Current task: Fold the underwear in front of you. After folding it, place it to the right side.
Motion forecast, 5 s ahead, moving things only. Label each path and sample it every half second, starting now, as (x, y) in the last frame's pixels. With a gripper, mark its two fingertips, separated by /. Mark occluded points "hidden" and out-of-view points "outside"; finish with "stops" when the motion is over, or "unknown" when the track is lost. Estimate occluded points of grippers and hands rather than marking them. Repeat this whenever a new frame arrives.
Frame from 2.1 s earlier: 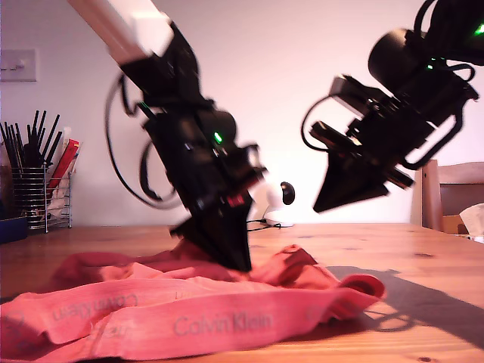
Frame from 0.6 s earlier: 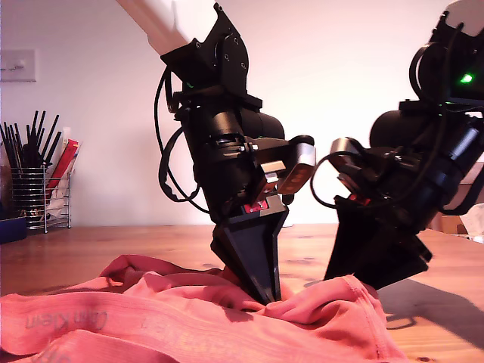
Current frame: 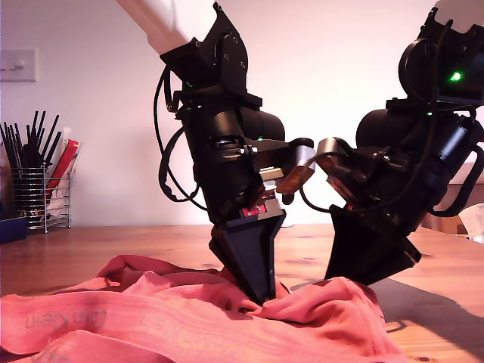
red Calvin Klein underwear: (197, 327) (212, 319) (225, 312) (243, 307) (261, 302) stops
robot's left gripper: (271, 314)/(271, 314) (243, 275)/(243, 275) (266, 274)/(271, 271) (242, 287)/(246, 285) (271, 215)/(271, 215) (229, 165)/(229, 165) (171, 226)/(171, 226) (209, 267)/(209, 267) (213, 305)/(217, 322) (226, 291)/(231, 308) (222, 294)/(225, 312)
robot's right gripper: (326, 301)/(327, 302) (330, 280)/(332, 280) (339, 277)/(341, 277) (353, 264)/(354, 264) (352, 263)/(353, 263) (351, 262)/(353, 262) (351, 262)/(352, 262) (351, 262)/(352, 262) (348, 261)/(350, 261) (345, 260)/(346, 260) (344, 259)/(345, 259)

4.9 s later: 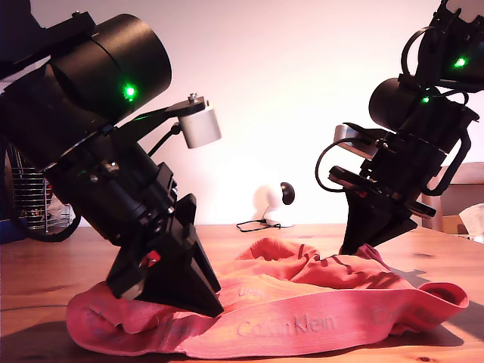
red Calvin Klein underwear: (259, 301) (262, 300) (266, 299) (271, 302) (271, 302) stops
robot's left gripper: (221, 294)/(225, 312) (223, 303)/(226, 325) (252, 292)/(257, 319) (267, 307)/(272, 339) (258, 295)/(263, 323) (271, 302)/(277, 331) (262, 304)/(262, 305) (273, 296)/(282, 315) (315, 250)/(329, 264) (332, 266)/(347, 282) (338, 302)/(354, 318)

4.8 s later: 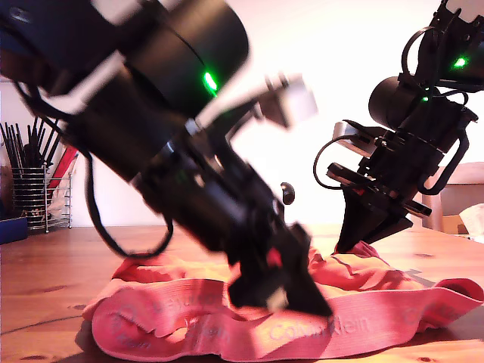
red Calvin Klein underwear: (275, 302) (273, 305) (271, 309) (268, 311) (265, 314) (261, 315) (260, 310) (260, 307) (258, 306) (255, 306) (254, 306)
robot's left gripper: (328, 309)/(343, 328) (338, 267)/(355, 278) (327, 315)/(347, 332) (333, 295)/(354, 310) (339, 319)/(361, 340) (334, 331)/(355, 354) (323, 330)/(323, 331) (309, 294)/(309, 294) (239, 294)/(239, 294) (230, 275)/(230, 275) (148, 299)/(148, 299)
robot's right gripper: (339, 255)/(340, 256) (336, 254)/(338, 255) (334, 253)/(335, 253) (333, 252)/(334, 252) (333, 252)/(334, 252) (333, 252)/(334, 253) (333, 252)/(334, 253) (333, 252)/(334, 252) (327, 247)/(330, 248) (334, 209)/(350, 213) (343, 227)/(362, 235)

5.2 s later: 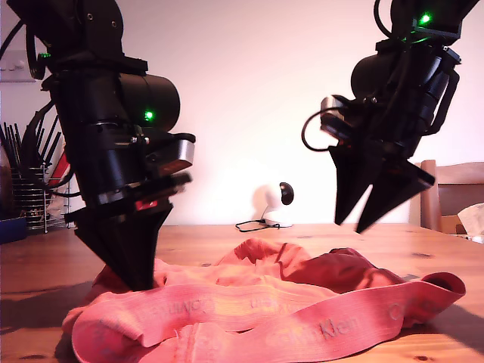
red Calvin Klein underwear: (254, 306) (255, 306) (255, 306) (259, 303) (268, 294) (257, 297) (246, 300) (242, 299) (239, 299) (236, 299) (228, 299)
robot's left gripper: (146, 299)/(146, 299) (206, 267)/(206, 267) (175, 313)/(176, 313) (162, 315)/(162, 315) (169, 288)/(170, 288) (180, 273)/(180, 273) (180, 260)/(180, 260) (202, 204)/(203, 204) (205, 247)/(205, 247) (212, 269)/(212, 269) (200, 308)/(200, 308)
robot's right gripper: (341, 227)/(358, 234) (291, 216)/(292, 216) (305, 282)/(306, 282) (315, 288)/(316, 288) (324, 288)/(324, 287) (344, 295)/(345, 295) (298, 303)/(305, 301) (303, 292)/(308, 292) (270, 272)/(271, 273) (267, 264)/(268, 264) (268, 274)/(269, 275)

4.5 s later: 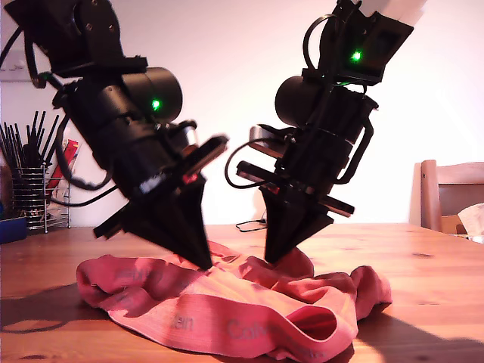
red Calvin Klein underwear: (236, 299) (228, 299) (220, 299) (213, 296) (214, 294) (217, 293) (218, 293) (218, 293) (218, 293) (219, 292) (215, 288)
robot's left gripper: (212, 269)/(212, 269) (200, 308)/(200, 308) (167, 316)/(167, 316) (156, 287)/(156, 287) (146, 281)/(146, 281) (146, 213)/(147, 212) (91, 229)/(117, 214) (108, 258)/(132, 242) (118, 269)/(143, 254) (133, 256)/(140, 252) (150, 239)/(150, 239)
robot's right gripper: (267, 264)/(268, 264) (268, 274)/(269, 275) (297, 294)/(297, 294) (282, 295)/(283, 295) (257, 293)/(258, 293) (272, 263)/(273, 263) (263, 258)/(263, 258) (260, 255)/(260, 255) (254, 249)/(255, 249) stops

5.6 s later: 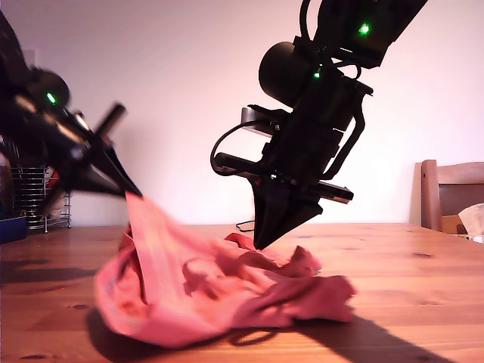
red Calvin Klein underwear: (210, 284) (170, 277) (156, 277) (157, 279) (157, 279) (155, 280) (155, 280) (155, 280) (156, 280) (161, 279) (157, 279)
robot's left gripper: (142, 201)/(143, 200) (108, 202)/(109, 201) (80, 212)/(96, 207) (82, 229)/(102, 217) (84, 272)/(105, 258) (76, 290)/(97, 276) (96, 285)/(116, 269) (89, 274)/(113, 254) (89, 280)/(116, 259) (96, 311)/(123, 290) (109, 305)/(134, 289)
robot's right gripper: (255, 249)/(255, 250) (251, 249)/(252, 249) (236, 246)/(237, 246) (234, 245)/(235, 246) (231, 241)/(231, 241) (218, 234)/(219, 234) (210, 278)/(210, 279) (204, 284)/(204, 284) (200, 278)/(201, 278) stops

